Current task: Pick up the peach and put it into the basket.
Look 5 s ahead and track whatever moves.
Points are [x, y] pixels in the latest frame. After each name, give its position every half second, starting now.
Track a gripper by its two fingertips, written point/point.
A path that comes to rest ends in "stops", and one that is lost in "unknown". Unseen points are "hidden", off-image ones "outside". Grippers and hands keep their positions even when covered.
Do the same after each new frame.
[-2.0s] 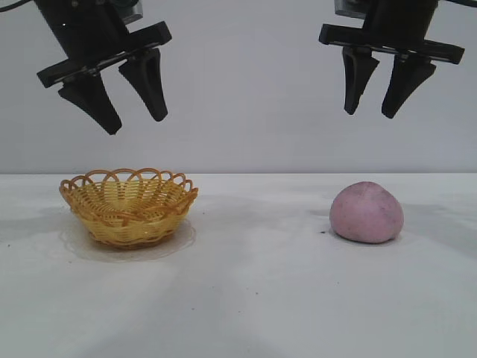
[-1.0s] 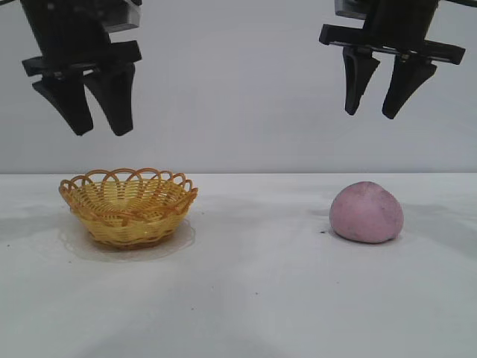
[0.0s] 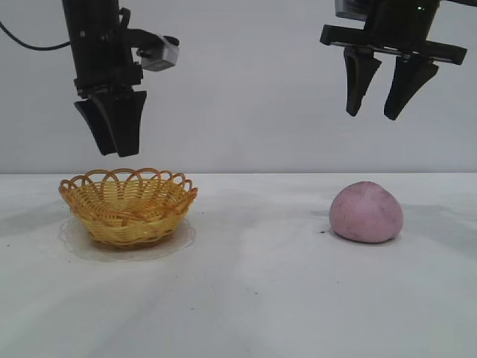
yellow wicker basket: [128, 207] [129, 207] [155, 187] [190, 169] [229, 189] [229, 203] [227, 208] stops
robot's left gripper: [116, 160]/[128, 161] [115, 193]/[120, 194] [115, 177]/[115, 177] [126, 148]/[126, 148] [155, 188]/[155, 188] [159, 204]/[159, 204] [140, 215]/[176, 196] [90, 179]/[128, 166] outside/[27, 170] outside outside

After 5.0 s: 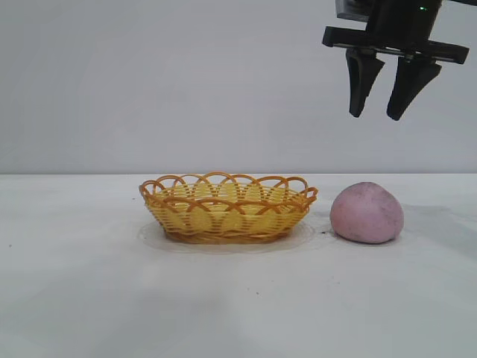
pink peach: [366, 213] [366, 213] [366, 213] [366, 213] [366, 213] [366, 213] [366, 213] [367, 212] [326, 130] [260, 164] [223, 201]
robot's right gripper: [358, 121]/[385, 124] [360, 121]/[387, 124] [364, 123]/[391, 126] [370, 124]/[397, 126] [393, 109]/[422, 110] [353, 115]/[383, 116] [350, 182]/[380, 182] [364, 210]/[368, 210] [326, 116]/[326, 116] [237, 148]/[237, 148] [214, 186]/[238, 187]

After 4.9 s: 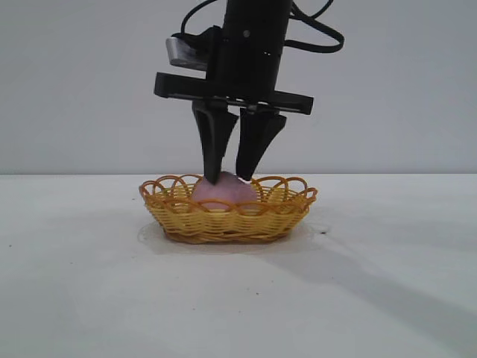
robot's right gripper: [214, 186]/[237, 186] [239, 139]/[263, 139] [381, 136]/[405, 135] outside outside outside stops

